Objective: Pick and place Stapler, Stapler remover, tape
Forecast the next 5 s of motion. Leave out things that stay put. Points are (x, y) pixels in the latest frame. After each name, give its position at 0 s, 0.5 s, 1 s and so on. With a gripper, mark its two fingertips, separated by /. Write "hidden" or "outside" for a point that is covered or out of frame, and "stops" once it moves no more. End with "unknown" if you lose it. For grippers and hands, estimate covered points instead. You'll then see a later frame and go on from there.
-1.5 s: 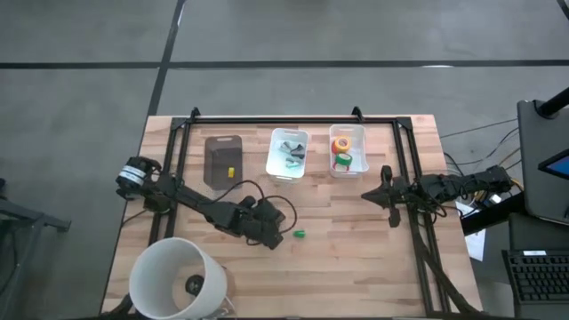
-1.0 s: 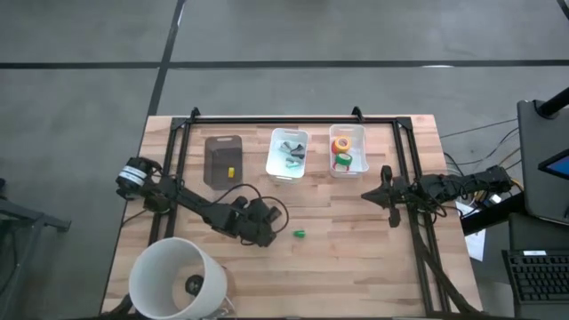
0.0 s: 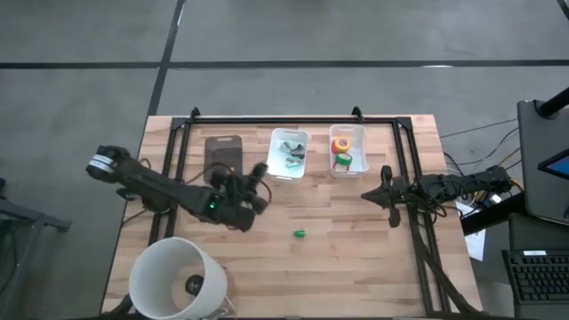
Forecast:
black stapler: (255, 177) hidden hidden hidden hidden (222, 168) stops
robot's left gripper: (251, 173)/(258, 177) (226, 150)/(233, 152) (217, 159)/(224, 160) (217, 162)/(224, 163) (222, 158)/(232, 161) (265, 179)/(271, 190) (294, 218)/(296, 231) (305, 226)/(306, 238) (301, 227)/(303, 239) (302, 227)/(303, 234) (300, 225)/(301, 229)

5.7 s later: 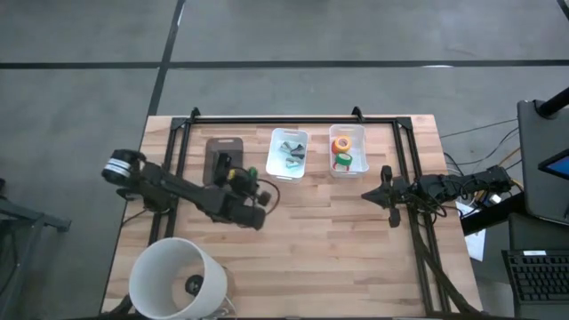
green staple remover: (252, 172) hidden hidden hidden hidden (241, 180) stops
robot's left gripper: (253, 168)/(257, 170) (237, 165)/(241, 166) (237, 166)/(243, 168) (236, 164)/(245, 167) (257, 171)/(262, 174) (274, 200)/(274, 201) (247, 197)/(247, 198) (240, 201)/(240, 203) stops

